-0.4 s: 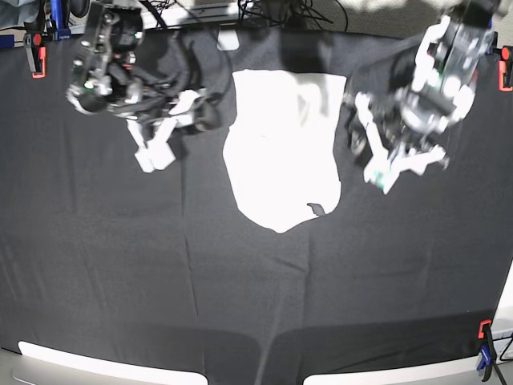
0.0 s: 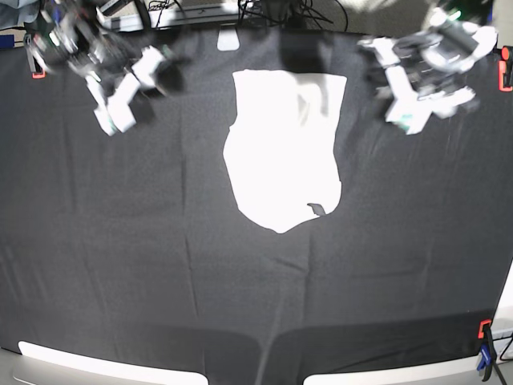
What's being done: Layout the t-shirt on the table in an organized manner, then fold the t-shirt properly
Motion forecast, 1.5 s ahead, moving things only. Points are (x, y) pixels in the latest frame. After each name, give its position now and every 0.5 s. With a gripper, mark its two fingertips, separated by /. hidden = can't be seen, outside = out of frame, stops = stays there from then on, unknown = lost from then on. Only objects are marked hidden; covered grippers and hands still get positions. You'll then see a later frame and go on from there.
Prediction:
robot's left gripper: (411, 114)/(385, 99) (423, 5)/outside outside outside
robot's right gripper: (172, 92)/(158, 97) outside outside outside

